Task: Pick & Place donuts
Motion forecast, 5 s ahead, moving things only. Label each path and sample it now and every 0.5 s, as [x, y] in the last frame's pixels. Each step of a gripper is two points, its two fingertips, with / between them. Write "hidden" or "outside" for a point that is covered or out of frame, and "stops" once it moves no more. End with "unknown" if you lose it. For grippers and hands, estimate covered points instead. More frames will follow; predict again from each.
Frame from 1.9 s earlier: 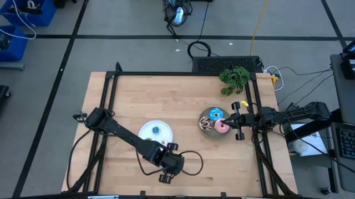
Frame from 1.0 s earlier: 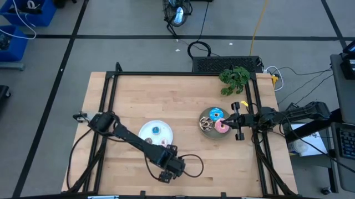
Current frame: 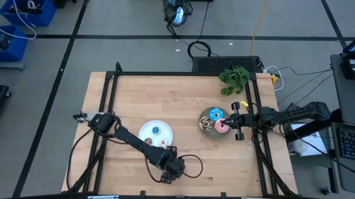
robot's left gripper: [174, 161]/[172, 174] [171, 165]/[170, 171] [168, 145]/[168, 151] [158, 125]/[159, 131] [164, 129]/[165, 134] [170, 128]/[170, 133] [166, 129]/[166, 134] [166, 129]/[165, 136] [167, 123]/[166, 135] [151, 112]/[151, 113] [143, 107]/[143, 108]

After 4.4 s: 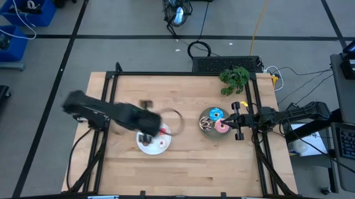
robot's left gripper: [155, 118]/[155, 122] [145, 108]/[145, 108] [135, 107]/[135, 108] [133, 110]/[133, 110] [138, 113]/[138, 113] [139, 112]/[139, 112] stops
robot's right gripper: [221, 122]/[221, 122] [221, 118]/[221, 118] [221, 116]/[221, 116] [225, 115]/[225, 115] stops

